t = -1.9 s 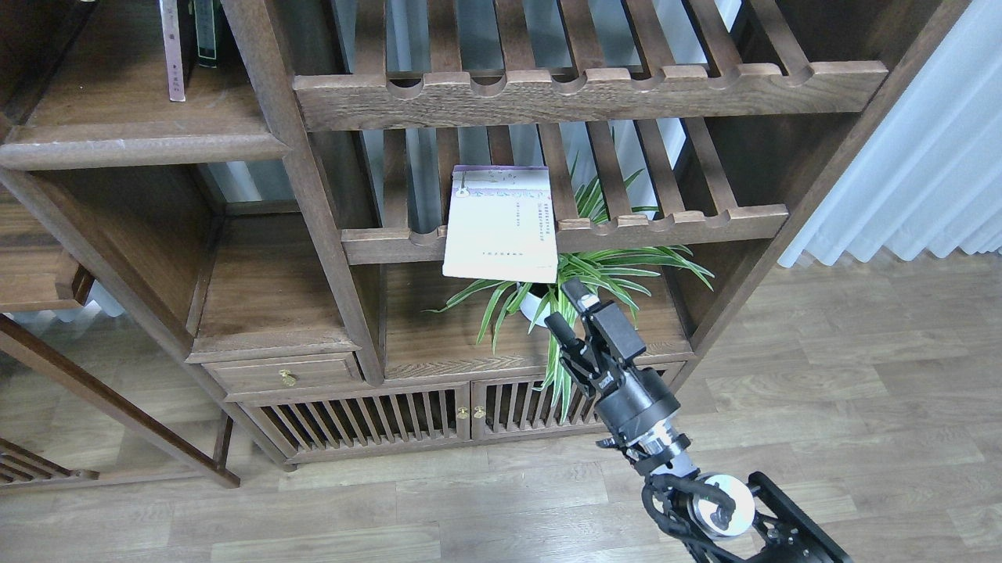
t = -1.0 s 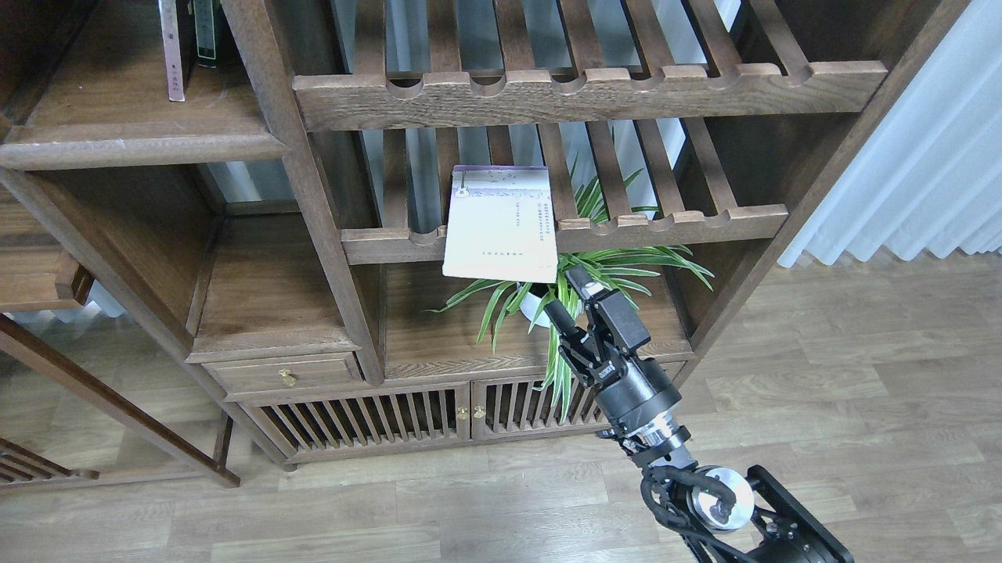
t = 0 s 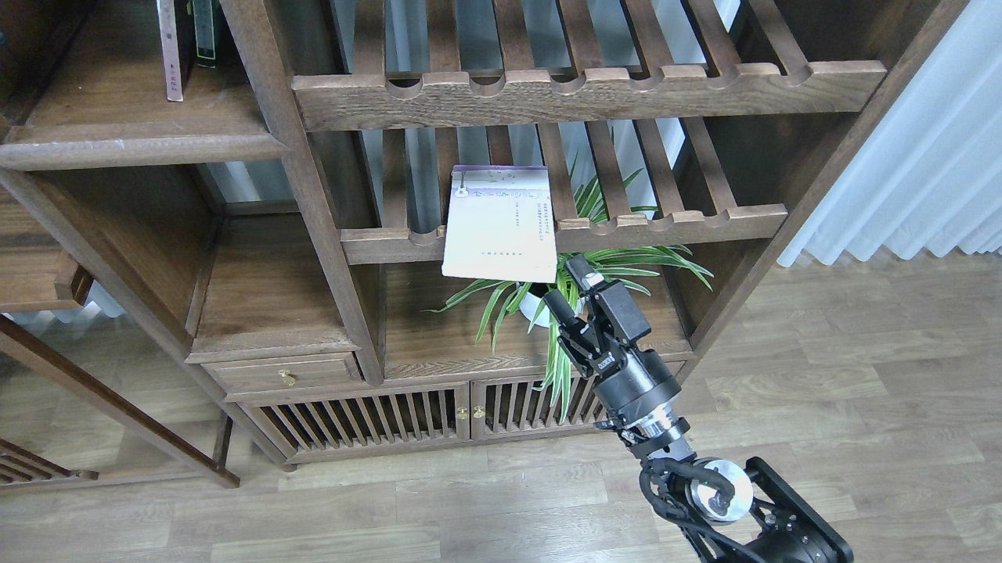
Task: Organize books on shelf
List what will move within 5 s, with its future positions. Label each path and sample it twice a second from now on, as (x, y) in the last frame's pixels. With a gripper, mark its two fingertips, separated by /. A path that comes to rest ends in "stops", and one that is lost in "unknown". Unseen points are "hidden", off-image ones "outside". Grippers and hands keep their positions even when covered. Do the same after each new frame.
robot's left gripper: outside outside outside outside outside outside/(173, 58) (212, 178)/(250, 238) (169, 333)/(222, 376) (147, 349)/(205, 389) (141, 354)/(199, 393) (139, 352)/(198, 390)
robot's right gripper: (583, 261)/(522, 292) (583, 263)/(523, 294) (587, 262)/(527, 293) (582, 273)/(522, 304) (578, 304)/(520, 335) (568, 325)/(511, 361) (580, 355)/(522, 389) (570, 349)/(511, 383) (483, 332)/(427, 380) (517, 264)/(465, 304) (521, 251)/(474, 283)

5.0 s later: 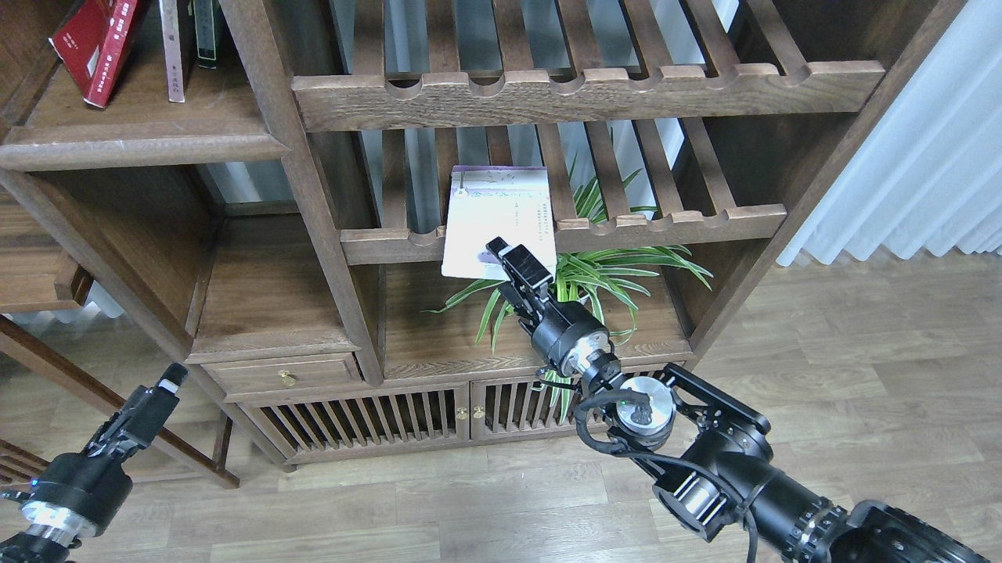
white book: (499, 224) (499, 224) (479, 225) (496, 287) (515, 379) (443, 460) (431, 472) (410, 465) (302, 390) (113, 213) (41, 61)
robot's left gripper: (139, 352)/(198, 390) (106, 348)/(170, 385) (93, 351)/(159, 389) (91, 375)/(159, 410) (208, 419)/(273, 442) (337, 416)/(392, 450) (396, 425)/(418, 438) (404, 441)/(404, 441) (278, 344)/(278, 344) (57, 129)/(57, 129) outside
robot's right gripper: (521, 251)/(474, 283) (527, 246)/(498, 261) (497, 257)/(495, 258) (455, 270)/(452, 272) (560, 421)/(557, 425) (472, 480)/(469, 485) (446, 497)/(443, 502) (455, 491)/(452, 497) (482, 461)/(448, 529) stops

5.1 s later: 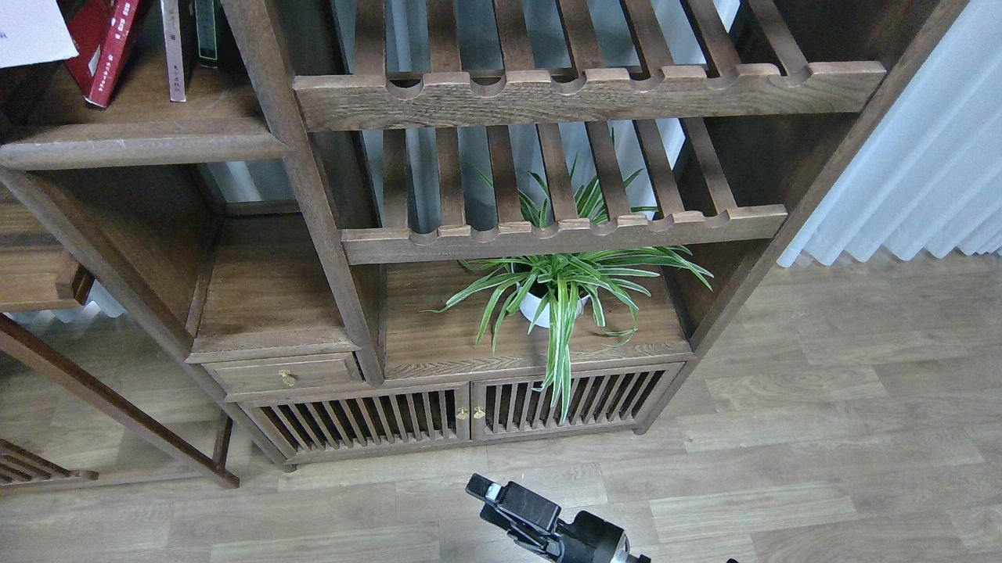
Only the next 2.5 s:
white book: (22, 22) (16, 0) hidden hidden (143, 31) (183, 156)
robot's right gripper: (490, 464)/(455, 529) (506, 441)/(468, 501) (523, 418)/(482, 473) (530, 405)/(487, 457) (535, 381)/(489, 431) (536, 381)/(491, 430)

